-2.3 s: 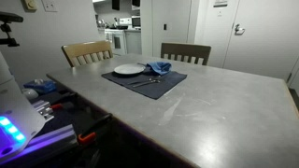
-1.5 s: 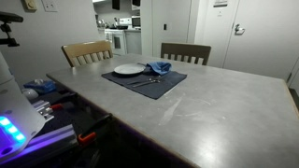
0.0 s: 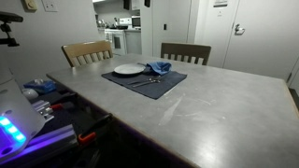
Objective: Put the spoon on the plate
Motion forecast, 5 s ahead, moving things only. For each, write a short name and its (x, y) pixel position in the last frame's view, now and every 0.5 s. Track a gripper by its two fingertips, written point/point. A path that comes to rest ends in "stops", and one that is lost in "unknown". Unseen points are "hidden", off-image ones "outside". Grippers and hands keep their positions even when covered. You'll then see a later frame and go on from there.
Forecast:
gripper: (149, 6)/(129, 9) (146, 7)/(127, 10) (123, 27)/(112, 26) (128, 49)/(121, 46) (129, 49)/(122, 46) (133, 54)/(128, 51) (136, 61)/(132, 58) (141, 69)/(137, 66) (141, 70)/(136, 66) (139, 72)/(135, 69) (141, 77)/(137, 73)

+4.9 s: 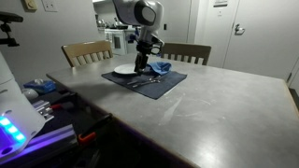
gripper: (139, 76)/(136, 72) (145, 79)/(141, 74) (146, 81)/(142, 76) (145, 82)/(141, 77) (145, 82)/(141, 77) (144, 81)/(142, 77) (143, 79)/(142, 78) (143, 80)/(142, 78) (145, 83)/(141, 77) (145, 84)/(139, 77) (143, 85)/(137, 79)

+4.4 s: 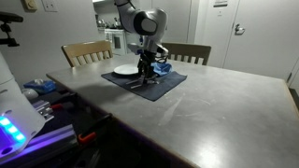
metal spoon: (143, 79) (142, 79) (142, 79) (142, 79) (142, 79) (142, 79) (142, 79) (143, 79) (143, 79) (143, 78) (145, 73)
gripper: (145, 84)/(139, 77) (143, 85)/(137, 78) (143, 84)/(138, 77) (144, 81)/(139, 76) (144, 80)/(139, 75) (143, 80)/(139, 75) (143, 82)/(139, 77) (141, 81)/(140, 81) (141, 81)/(140, 81) (142, 80)/(141, 79) (145, 75)/(144, 75)

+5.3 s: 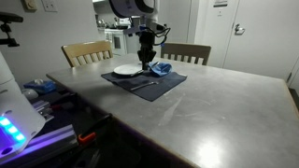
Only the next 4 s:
metal spoon: (145, 69) (141, 64) (134, 65) (133, 66) (133, 66) (133, 67) (134, 68) (135, 70) (135, 72)
gripper: (146, 70)/(145, 70) (142, 65)/(141, 65) (135, 66)/(134, 66) (132, 68)/(130, 68) (134, 67)/(133, 67) (135, 67)/(134, 67) (135, 67)/(134, 67) (136, 71)/(135, 71) (139, 71)/(133, 71)

